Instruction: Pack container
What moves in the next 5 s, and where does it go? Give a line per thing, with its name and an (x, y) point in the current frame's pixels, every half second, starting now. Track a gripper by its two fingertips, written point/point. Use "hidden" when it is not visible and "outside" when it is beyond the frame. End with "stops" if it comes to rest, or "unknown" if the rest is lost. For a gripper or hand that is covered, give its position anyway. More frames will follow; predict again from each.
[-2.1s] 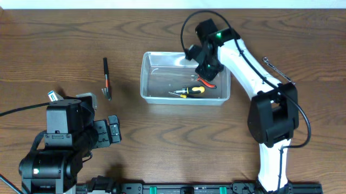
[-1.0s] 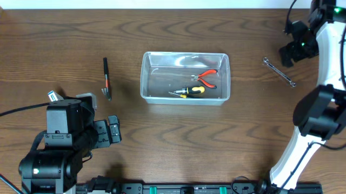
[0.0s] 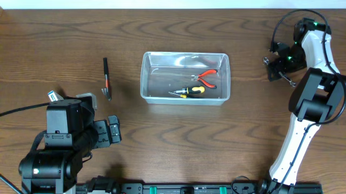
silver wrench: (279, 72) (279, 72) (279, 72) (278, 73) (278, 73) (278, 73) (273, 72) (248, 62) (225, 42) (188, 73) (187, 83)
robot's right gripper: (271, 80)/(289, 72) (275, 80)/(288, 75) (278, 79)/(284, 77) (278, 79)/(286, 76) (278, 79)/(286, 76) (282, 80)/(284, 79) (276, 79)/(277, 78) (250, 65)/(251, 65) (222, 55)/(223, 54) (195, 80)/(195, 79) (193, 90)/(194, 82)

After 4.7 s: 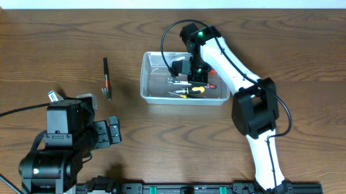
robot's left gripper: (86, 122)/(118, 119) (86, 122)/(118, 119) (78, 96)/(112, 93) (89, 79)/(116, 78) (93, 91)/(118, 90) (92, 94)/(116, 93) (94, 96)/(118, 94) (95, 96)/(119, 95) (98, 97)/(117, 95) (103, 96)/(111, 95) (106, 95)/(108, 95)
robot's right gripper: (194, 86)/(195, 85) (193, 90)/(195, 80) (241, 36)/(270, 14) (308, 38)/outside (309, 39)/outside (300, 50)/(335, 52) stops

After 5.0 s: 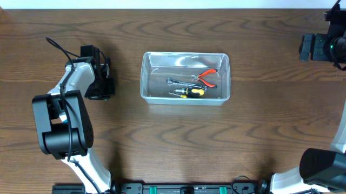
small hammer with black handle: (106, 79) (105, 77) (161, 51) (176, 68) (189, 80) (190, 78) stops
robot's left gripper: (106, 95)/(108, 95) (104, 91)/(106, 91) (151, 64)/(153, 66) (173, 74)/(173, 75) (171, 79)/(172, 86) (156, 60)/(164, 74) (40, 78)/(75, 70) (28, 103)/(55, 87) (46, 107)/(69, 94) (55, 110)/(78, 98) (59, 114)/(82, 103)

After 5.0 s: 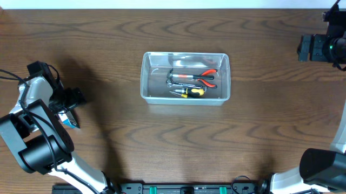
white and blue box: (63, 109) (63, 109) (68, 109) (67, 109) (67, 108) (77, 69) hidden hidden (171, 89) (170, 91) (168, 90)
robot's left gripper: (59, 114)/(82, 103) (63, 112)/(79, 104) (66, 111)/(75, 106) (70, 109)/(72, 108) (70, 108)/(73, 107) (101, 56)/(105, 57) (172, 57)/(172, 61) (176, 73)/(176, 76) (178, 81)/(178, 84) (176, 85)/(177, 92) (177, 79)/(178, 88)

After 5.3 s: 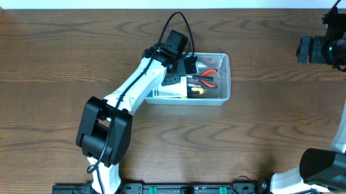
robot's left gripper: (170, 66)/(172, 75) (158, 49)/(168, 70) (73, 42)/(107, 45) (72, 76)/(105, 74) (75, 113)/(109, 111) (76, 117)/(109, 116) stops
robot's right gripper: (298, 52)/(332, 54) (292, 52)/(326, 52) (249, 29)/(280, 23) (258, 74)/(288, 77) (263, 112)/(296, 114) (263, 126)/(296, 127) (264, 126)/(298, 128) (263, 121)/(296, 121) (248, 109)/(278, 107) stops

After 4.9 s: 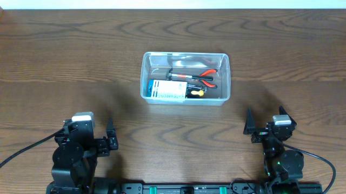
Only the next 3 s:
robot's left gripper: (76, 118)/(110, 116) (82, 128)/(115, 129) (95, 110)/(126, 114) (105, 106)/(134, 112) stops

